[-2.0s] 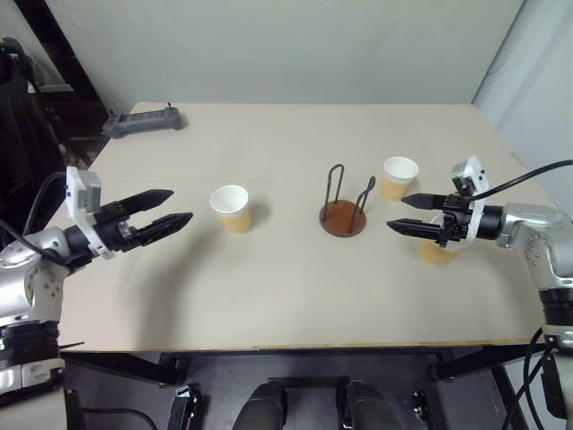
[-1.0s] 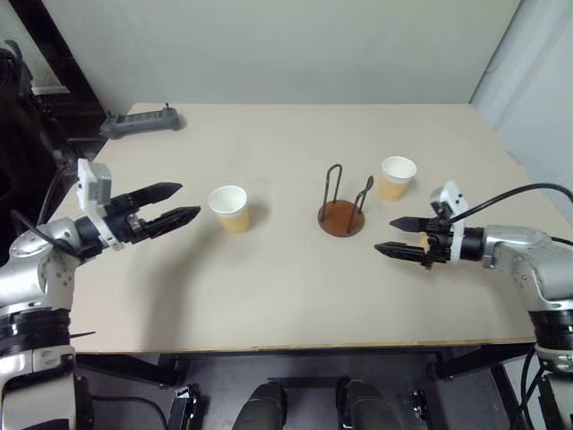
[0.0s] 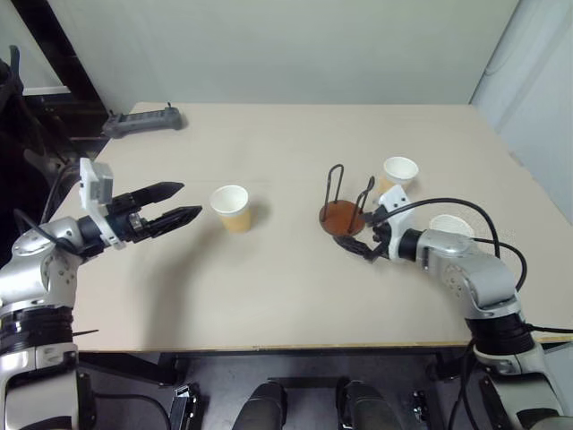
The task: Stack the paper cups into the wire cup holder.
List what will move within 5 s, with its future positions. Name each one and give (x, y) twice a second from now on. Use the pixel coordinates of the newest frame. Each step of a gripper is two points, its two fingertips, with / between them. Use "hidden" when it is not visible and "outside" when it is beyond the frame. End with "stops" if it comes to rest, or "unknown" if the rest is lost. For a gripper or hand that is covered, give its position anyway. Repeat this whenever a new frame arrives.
wire cup holder with wooden base: (345, 207) (345, 207) (345, 207) (341, 209) (336, 214) (330, 226) (315, 241) stops
right gripper: (356, 213)/(332, 236) (357, 208)/(337, 228) (349, 205)/(329, 225) (341, 211)/(331, 220) (335, 219)/(332, 222) (332, 231)/(331, 234) (322, 242)/(321, 249) (324, 241)/(323, 255) (326, 239)/(326, 262) (338, 220)/(336, 253) (353, 198)/(350, 232)

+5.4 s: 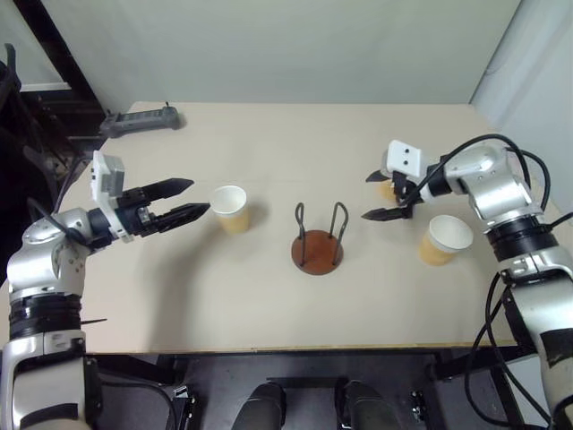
tan paper cup: (397, 178) (397, 178) (397, 178) (397, 178) (397, 178) (397, 178) (394, 173) (373, 196) (351, 191) (341, 186) (342, 186)
left gripper: (193, 182)/(210, 205) (194, 182)/(211, 205) (194, 182)/(211, 205) (212, 178)/(224, 206) (233, 173)/(239, 207) (247, 168)/(249, 206) (256, 168)/(256, 208) (261, 188)/(259, 227) (266, 182)/(263, 219) (260, 185)/(259, 223) (258, 185)/(257, 223)
right gripper: (365, 181)/(362, 216) (396, 161)/(388, 192) (402, 165)/(395, 193) (401, 168)/(394, 195) (400, 170)/(393, 195) (397, 175)/(394, 189) (396, 180)/(395, 184) (382, 144)/(382, 149) (396, 175)/(396, 179) (371, 163)/(365, 178) (353, 160)/(345, 180)

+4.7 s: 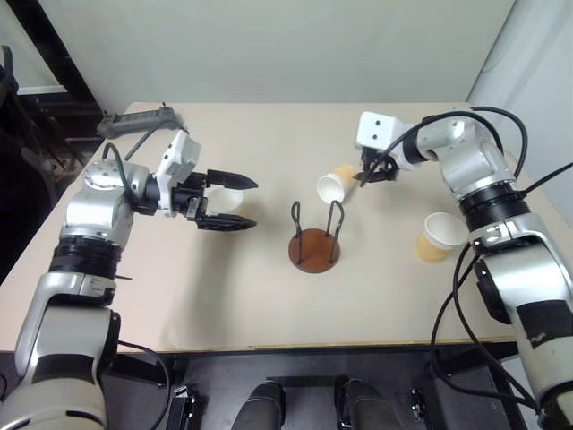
tan paper cup: (337, 185) (346, 188) (356, 191) (362, 194) (357, 193) (352, 191) (358, 191) (365, 192) (365, 192) (360, 193) (355, 194)
left gripper: (258, 186)/(257, 224) (257, 184)/(256, 222) (257, 182)/(256, 219) (256, 179)/(255, 216) (256, 176)/(256, 214) (256, 174)/(256, 211) stops
right gripper: (362, 159)/(353, 177) (351, 163)/(344, 183) (346, 171)/(341, 190) (349, 179)/(346, 199) (350, 187)/(347, 199) (350, 195)/(349, 200) (357, 188)/(356, 193) (365, 180)/(364, 184) (369, 180)/(367, 187) (369, 190)/(366, 201) (367, 198)/(363, 212)

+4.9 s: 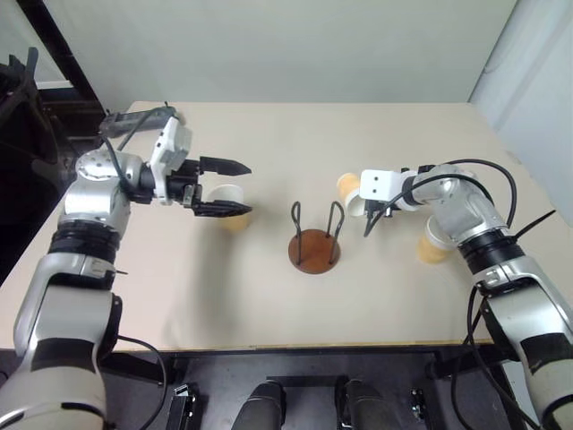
tan paper cup: (356, 194) (352, 190) (350, 188) (352, 187) (360, 183) (372, 170) (389, 193) (403, 244) (397, 243) (393, 239) (393, 239)
left gripper: (252, 172)/(252, 209) (255, 170)/(255, 207) (255, 169)/(255, 207) (256, 169)/(255, 207) (257, 169)/(257, 207) (260, 170)/(260, 207) (262, 170)/(262, 207) (264, 170)/(264, 207) stops
right gripper: (369, 199)/(364, 213) (360, 194)/(355, 209) (354, 189)/(350, 204) (353, 186)/(350, 198) (356, 182)/(355, 189) (365, 168)/(364, 171) (385, 171)/(384, 176) (391, 225)/(392, 230) (384, 221)/(385, 228) (379, 209)/(382, 219) (386, 175)/(388, 186)

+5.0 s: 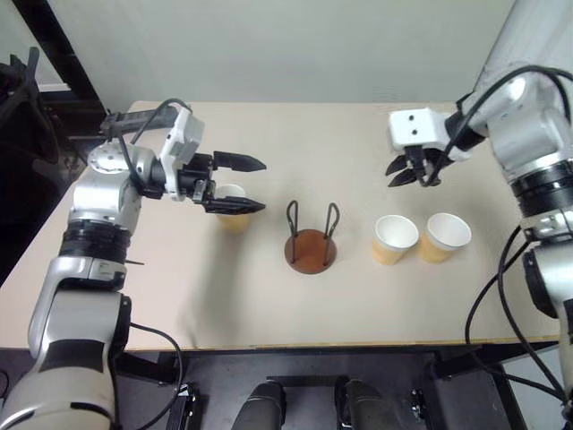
tan paper cup: (393, 239) (393, 239) (393, 239) (393, 239) (393, 238) (390, 233) (394, 211) (372, 141) (355, 160) (336, 176) (321, 196)
left gripper: (267, 168)/(266, 206) (275, 187)/(269, 225) (278, 185)/(271, 224) (277, 183)/(271, 221) (275, 184)/(270, 222) (277, 184)/(271, 222) (277, 184)/(271, 222) (274, 189)/(269, 226) (282, 193)/(278, 229) stops
right gripper: (386, 175)/(388, 186) (395, 217)/(398, 229) (390, 237)/(396, 250) (391, 237)/(397, 250) (394, 244)/(400, 255) (396, 243)/(397, 246) (400, 220)/(402, 224) (381, 159)/(383, 163) (366, 171)/(368, 182) (348, 185)/(349, 195) (332, 202)/(334, 213)

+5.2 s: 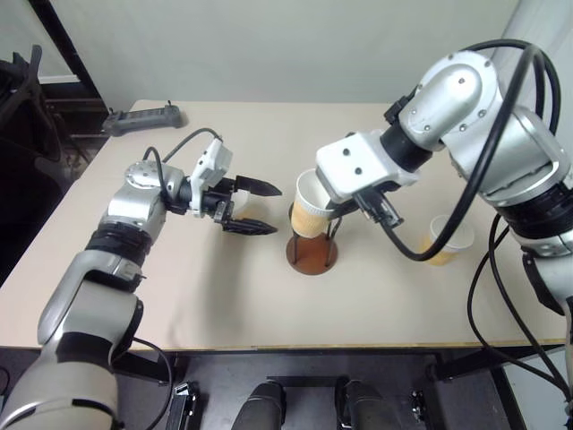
tan paper cup: (316, 202) (315, 199) (321, 201) (322, 207) (315, 223) (314, 235) stops
left gripper: (282, 193)/(278, 230) (280, 193)/(276, 230) (279, 194)/(274, 231) (278, 194)/(273, 231) (278, 195)/(274, 231) (277, 194)/(273, 231) (258, 188)/(255, 225) (231, 182)/(229, 220) (227, 189)/(224, 226) (227, 195)/(221, 232) (229, 199)/(218, 235)
right gripper: (327, 208)/(329, 219) (329, 207)/(331, 216) (337, 207)/(340, 214) (339, 209)/(341, 216) (328, 211)/(332, 220) (337, 191)/(342, 203) (367, 169)/(369, 182) (364, 168)/(367, 181) (373, 169)/(373, 182) (380, 174)/(380, 187) (380, 176)/(380, 189)

